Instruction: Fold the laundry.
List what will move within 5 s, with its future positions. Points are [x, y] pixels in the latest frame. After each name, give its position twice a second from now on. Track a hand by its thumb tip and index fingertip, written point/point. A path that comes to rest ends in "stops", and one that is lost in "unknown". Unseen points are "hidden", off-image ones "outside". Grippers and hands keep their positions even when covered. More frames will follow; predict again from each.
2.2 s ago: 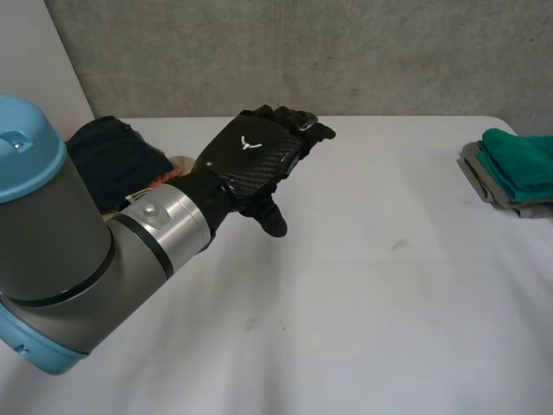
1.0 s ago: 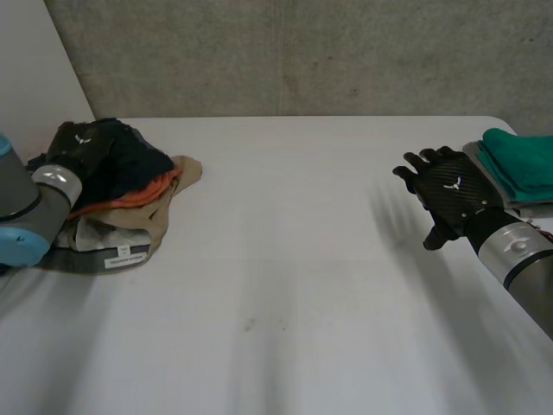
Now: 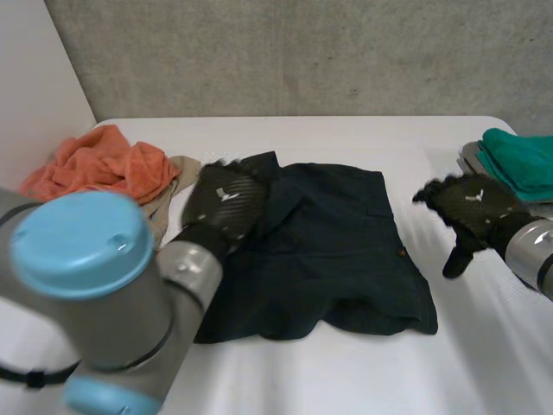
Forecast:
dark navy shorts: [308, 256] [310, 252] [310, 241] [303, 233] [300, 232] [307, 231] [310, 242] [323, 270] [328, 229] [323, 256] [319, 284]
left black robot hand: [252, 235]/[272, 179] [203, 340]/[222, 289] [214, 294]/[230, 257] [208, 255]/[225, 215] [217, 249]/[230, 206] [234, 277]/[244, 240] [216, 281]/[230, 246] [187, 327]/[214, 288] [213, 182]/[224, 159] [200, 270]/[218, 238] [187, 358]/[213, 318]
right black robot hand: [448, 273]/[415, 199] [423, 327]/[394, 269] [421, 266]/[392, 230] [410, 220]/[381, 185] [378, 225]/[360, 195] [382, 234]/[364, 205] [400, 255]/[378, 224] [453, 303]/[419, 269] [433, 201]/[415, 176] [440, 275]/[414, 246] [447, 349]/[414, 316]

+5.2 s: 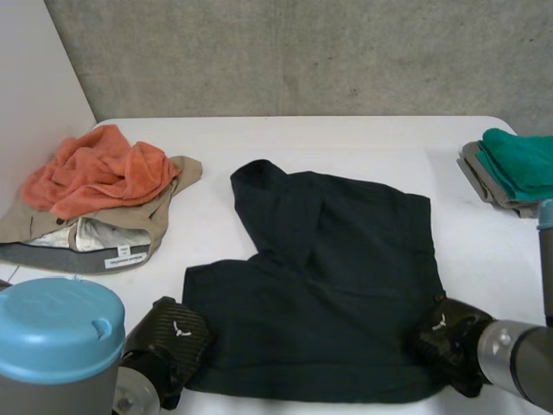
dark navy shorts: [317, 295] [315, 296] [312, 297] [311, 297] [311, 297] [311, 297] [304, 291] [302, 285] [305, 275] [324, 252] [326, 215]
left black robot hand: [181, 393]/[211, 350] [229, 325]/[251, 291] [276, 256]/[291, 232] [302, 214]/[312, 197] [297, 214]/[306, 197] [279, 216]/[290, 198] [219, 245]/[229, 228] [186, 259]/[205, 203] [202, 382]/[222, 312] [223, 264]/[236, 226] [237, 174]/[247, 141]
right black robot hand: [449, 379]/[414, 344] [443, 367]/[409, 332] [436, 355]/[404, 320] [432, 348]/[400, 313] [431, 348]/[399, 313] [430, 350]/[398, 316] [429, 347]/[398, 312] [423, 308]/[393, 273] [423, 277]/[396, 243] [427, 241]/[402, 209] [411, 188]/[393, 159]

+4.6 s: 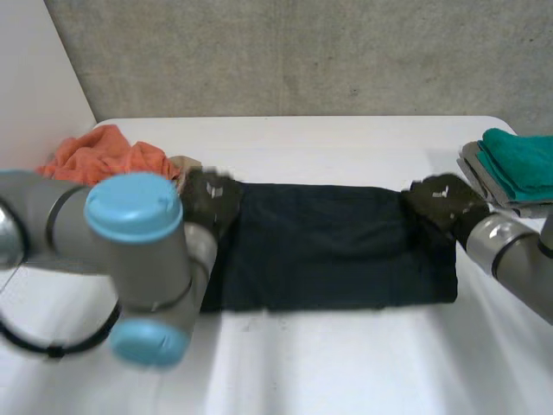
dark navy shorts: [328, 247] [327, 218] [330, 228] [331, 231] [328, 227] [326, 218] [326, 214] [327, 213] [351, 218] [334, 218] [322, 224]
left black robot hand: [226, 227]/[239, 197] [237, 176]/[249, 132] [235, 187]/[254, 112] [241, 191]/[260, 136] [248, 190]/[266, 162] [237, 194]/[250, 158] [227, 200]/[243, 153] [219, 208]/[243, 147] [214, 220]/[236, 138] [213, 205]/[234, 122] [255, 163]/[275, 80]
right black robot hand: [428, 233]/[404, 201] [414, 198]/[395, 167] [426, 225]/[405, 185] [425, 220]/[405, 182] [417, 213]/[400, 173] [416, 184]/[403, 127] [422, 189]/[410, 137] [434, 218]/[420, 182] [443, 235]/[425, 202] [323, 224]/[304, 180] [353, 197]/[337, 121]

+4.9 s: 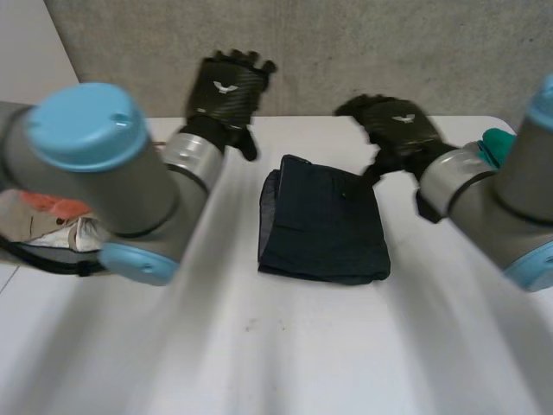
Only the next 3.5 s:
dark navy shorts: [323, 223] [320, 226] [317, 229] [317, 229] [314, 221] [366, 158] [510, 106] [527, 139]
left black robot hand: [251, 156]/[273, 67] [268, 190]/[283, 136] [281, 204]/[296, 167] [288, 232]/[340, 155] [289, 242]/[347, 156] [280, 226]/[336, 140] [283, 219]/[340, 127] [285, 223]/[340, 132]
right black robot hand: [353, 193]/[337, 112] [357, 212]/[336, 159] [366, 223]/[340, 174] [347, 273]/[331, 201] [341, 254]/[321, 205] [394, 170]/[378, 120] [534, 105]/[532, 48] outside

